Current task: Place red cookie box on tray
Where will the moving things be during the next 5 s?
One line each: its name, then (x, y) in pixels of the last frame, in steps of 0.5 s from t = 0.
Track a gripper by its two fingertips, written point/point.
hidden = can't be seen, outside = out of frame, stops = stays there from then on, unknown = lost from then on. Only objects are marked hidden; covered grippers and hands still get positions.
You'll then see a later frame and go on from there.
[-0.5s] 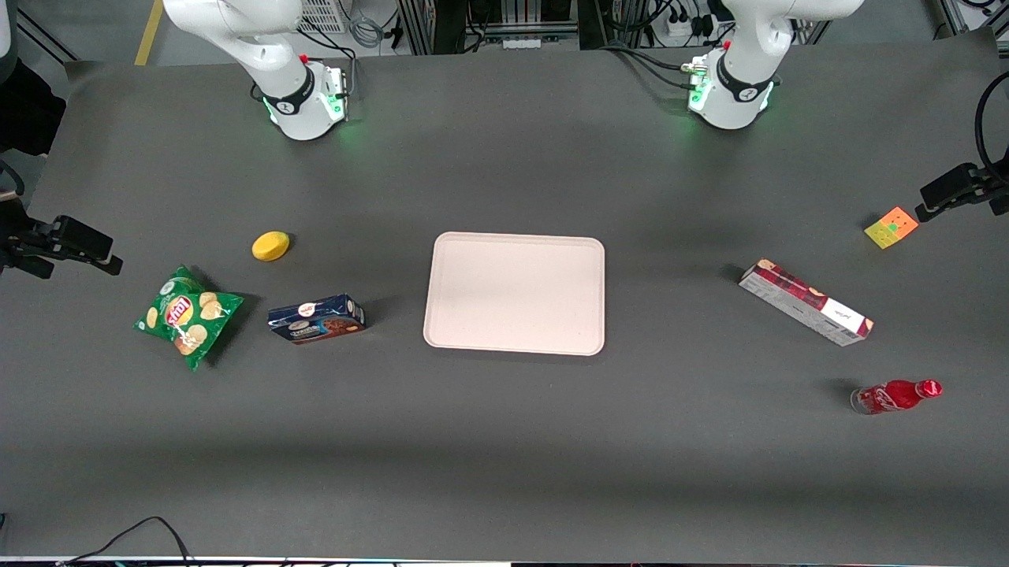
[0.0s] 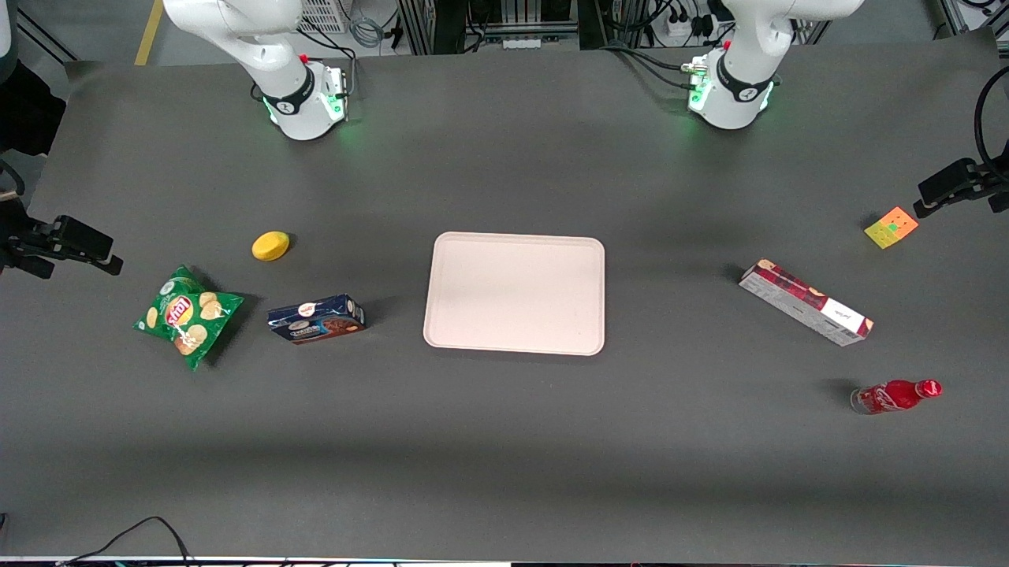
red cookie box: (806, 302) (806, 302) (806, 302) (806, 302) (806, 302) (806, 302) (805, 305) (803, 306) (806, 298) (764, 276) (682, 265)
gripper: (918, 212)/(988, 206) (890, 237)/(951, 221) (859, 282)/(905, 253) (830, 300)/(865, 272) (811, 304)/(839, 276) (804, 315)/(830, 287) (794, 313)/(809, 295) (796, 308)/(804, 300) (807, 298)/(815, 293) (764, 274)/(775, 274) (674, 258)/(685, 261)

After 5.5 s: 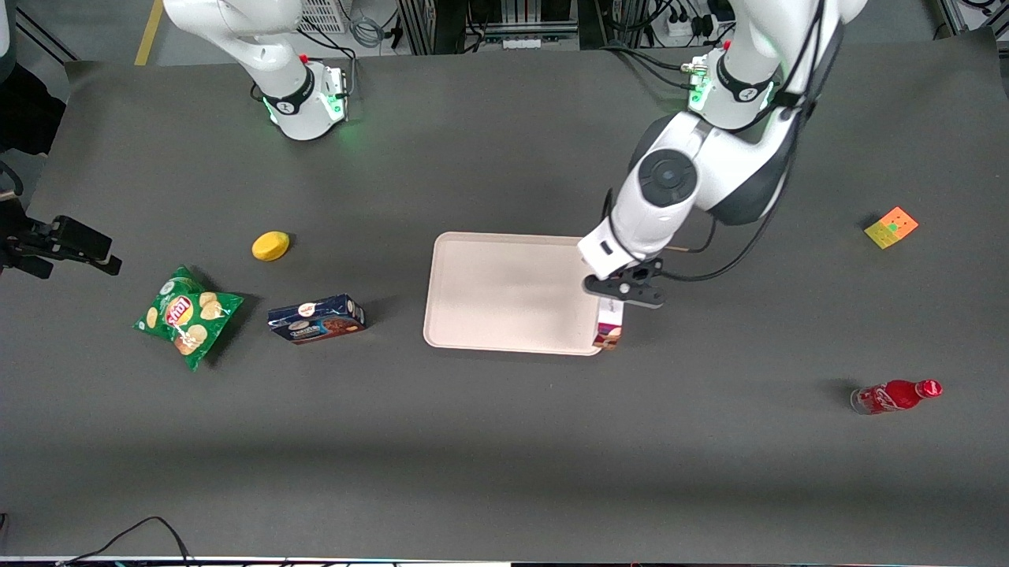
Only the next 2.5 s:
red cookie box: (612, 287) (596, 291) (584, 288) stops
gripper: (610, 276)/(619, 278) (594, 283)/(603, 284) (577, 282)/(586, 283) (575, 282)/(588, 283) (568, 286)/(610, 289) (667, 291)/(719, 294)

